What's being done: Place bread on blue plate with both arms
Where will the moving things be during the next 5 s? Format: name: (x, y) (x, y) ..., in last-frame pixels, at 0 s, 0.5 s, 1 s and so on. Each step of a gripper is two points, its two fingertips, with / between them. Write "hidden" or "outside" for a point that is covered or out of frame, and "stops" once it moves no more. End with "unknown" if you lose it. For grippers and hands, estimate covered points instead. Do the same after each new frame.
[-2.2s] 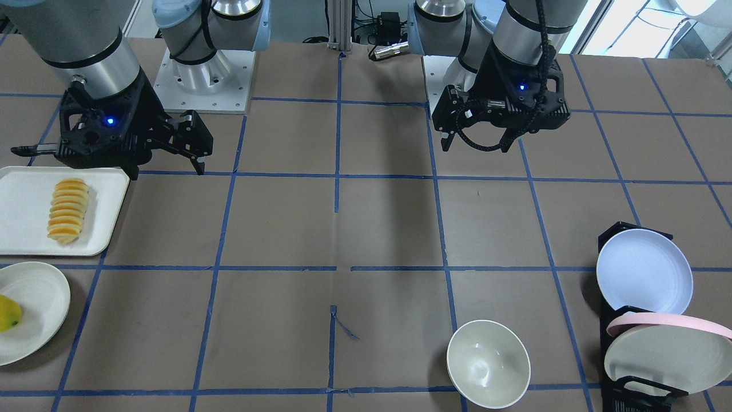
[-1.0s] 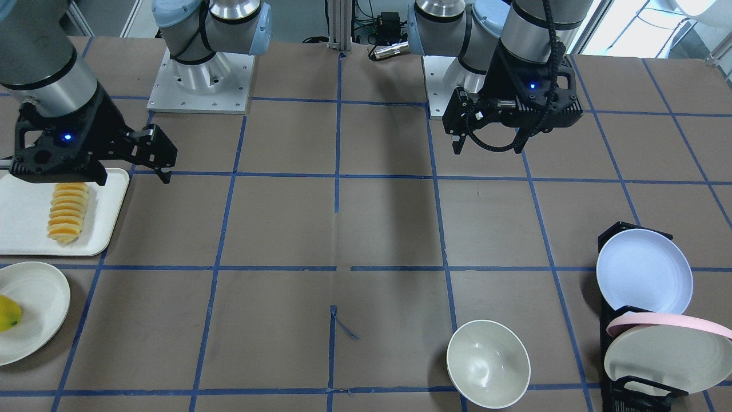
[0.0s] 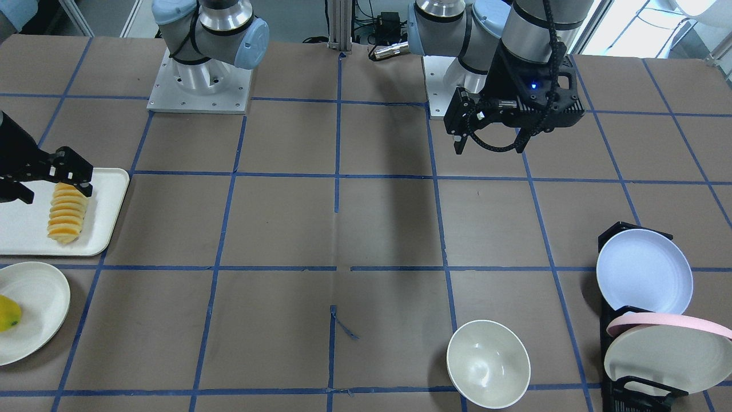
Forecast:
blue plate: (644, 272) (644, 272) (644, 272) (644, 272) (644, 272) (644, 272) (644, 272) (644, 272) (639, 263) (630, 241) (621, 219)
robot's left gripper: (514, 150)/(460, 151) (516, 149)/(461, 151) (531, 157)/(478, 161) (613, 169)/(570, 183) (671, 193)/(636, 210) (694, 225)/(668, 244) (687, 235)/(670, 250) (673, 248)/(672, 249) (671, 249)/(671, 249) (678, 240)/(678, 240) (673, 204)/(673, 204)
robot's right gripper: (89, 192)/(34, 198) (73, 194)/(24, 200) (79, 191)/(33, 198) (81, 197)/(36, 206) (85, 199)/(43, 209) (87, 200)/(45, 210) (90, 202)/(50, 211) (81, 206)/(63, 210) (69, 206)/(63, 207) stops

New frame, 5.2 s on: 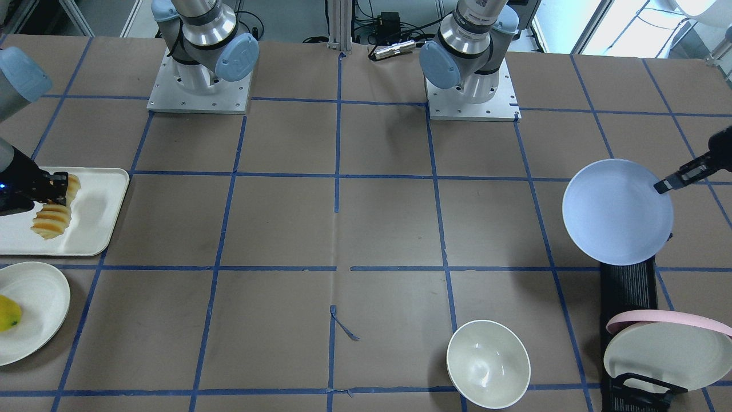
ridged yellow bread: (55, 207) (52, 210) (49, 214) (71, 220) (113, 229) (154, 238) (225, 240) (287, 240) (297, 240) (308, 240) (313, 240)
blue plate: (618, 212) (508, 217) (398, 222) (345, 227) (337, 231) (329, 235) stops
robot's left gripper: (657, 191)/(657, 191) (559, 182)/(559, 182) (441, 215)/(441, 215) (375, 240)/(375, 240) (369, 245)/(369, 245) (380, 252)/(369, 247) (420, 247)/(381, 230) (472, 187)/(424, 174) (498, 161)/(445, 154) (513, 156)/(458, 153) (512, 156)/(457, 153)
robot's right gripper: (64, 203)/(59, 204) (52, 202)/(47, 203) (49, 208)/(43, 209) (79, 212)/(74, 213) (112, 215)/(106, 216) (159, 232)/(154, 232) (230, 229)/(225, 229) (300, 238)/(295, 238) (314, 236)/(309, 236) (321, 232)/(317, 232) (332, 238)/(313, 239)

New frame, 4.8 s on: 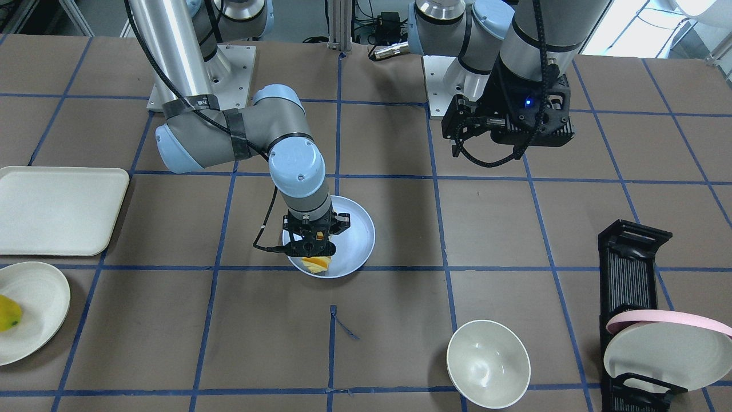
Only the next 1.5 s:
robot's right gripper: (325, 235)/(318, 235) (338, 239)/(305, 240) (326, 239)/(284, 240) (245, 211)/(194, 215)

